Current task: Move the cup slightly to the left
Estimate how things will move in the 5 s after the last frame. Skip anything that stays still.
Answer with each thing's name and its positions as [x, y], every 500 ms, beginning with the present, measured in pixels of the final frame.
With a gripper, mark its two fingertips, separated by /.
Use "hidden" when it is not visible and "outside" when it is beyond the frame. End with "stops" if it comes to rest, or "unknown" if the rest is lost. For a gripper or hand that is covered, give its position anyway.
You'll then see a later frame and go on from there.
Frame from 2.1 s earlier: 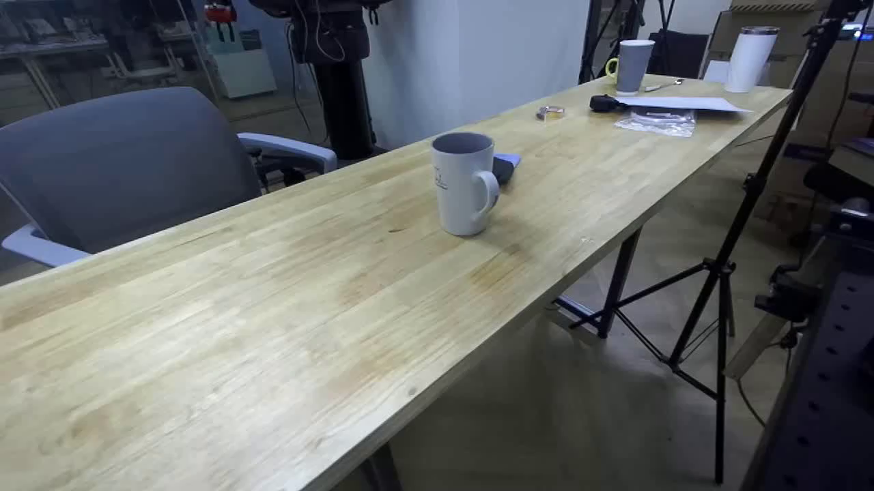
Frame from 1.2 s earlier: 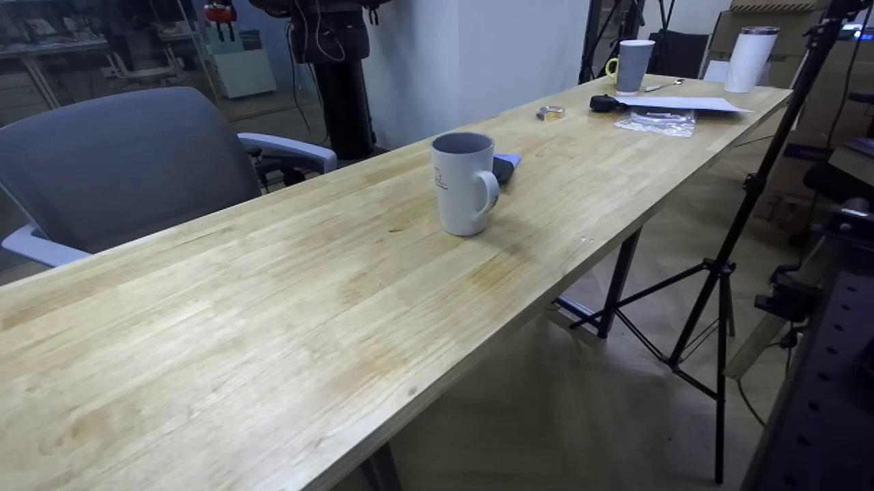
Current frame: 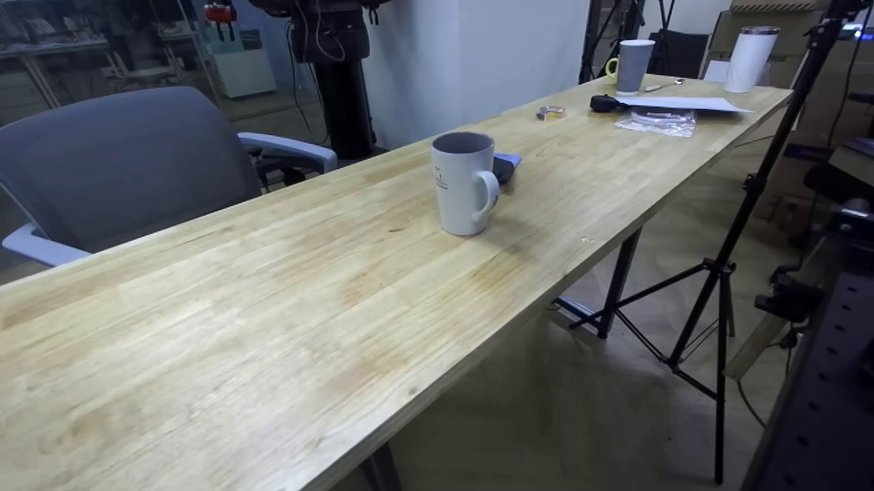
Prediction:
gripper: outside outside outside [495, 13]/[447, 18] [473, 50]/[426, 60] [470, 58]/[423, 69] [470, 60]/[424, 71] [461, 87]/[420, 106] [459, 115]/[420, 136] [464, 128]/[426, 150] [468, 136]/[431, 159]

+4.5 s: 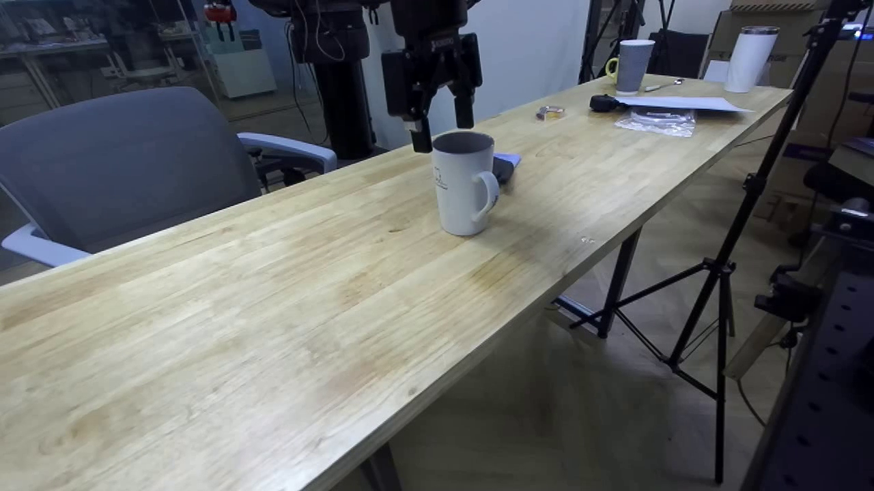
white mug: [464, 184] [464, 184] [464, 184] [464, 183] [463, 183] [466, 180] [470, 176] [474, 172] [449, 132] [433, 111] [412, 118]
gripper: [464, 128]/[427, 150] [468, 137]/[432, 160] [472, 150]/[439, 176] [477, 158]/[445, 185] [479, 163]/[446, 191] [477, 174]/[458, 191] [474, 186]/[469, 191] [472, 181]/[466, 186] [442, 139]/[436, 143] [428, 117]/[421, 121] [402, 122]/[395, 126]

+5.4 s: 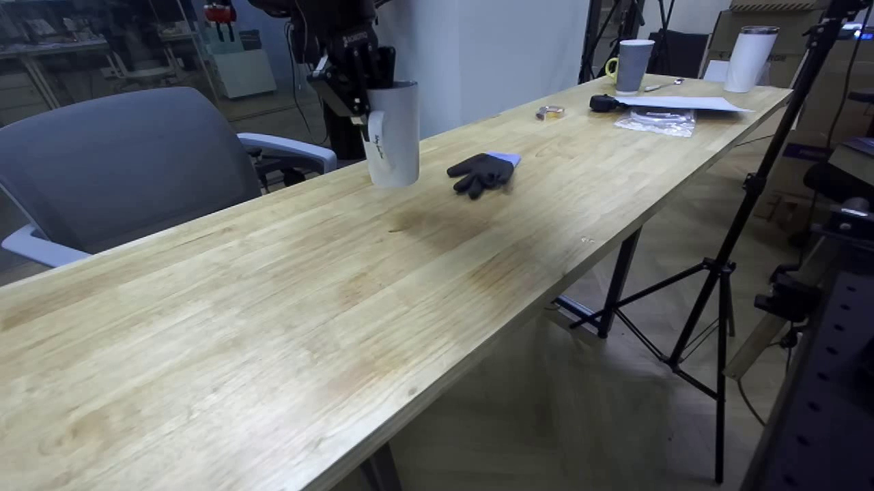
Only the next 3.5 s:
white mug: [392, 134] [382, 153] [369, 168] [364, 175] [369, 179] stops
gripper: [380, 137]/[374, 141] [370, 156]/[364, 161] [363, 176]/[357, 182] [352, 177]/[346, 183] [359, 187]/[353, 193] [370, 177]/[357, 192] [381, 154]/[350, 188] [354, 131]/[315, 170]

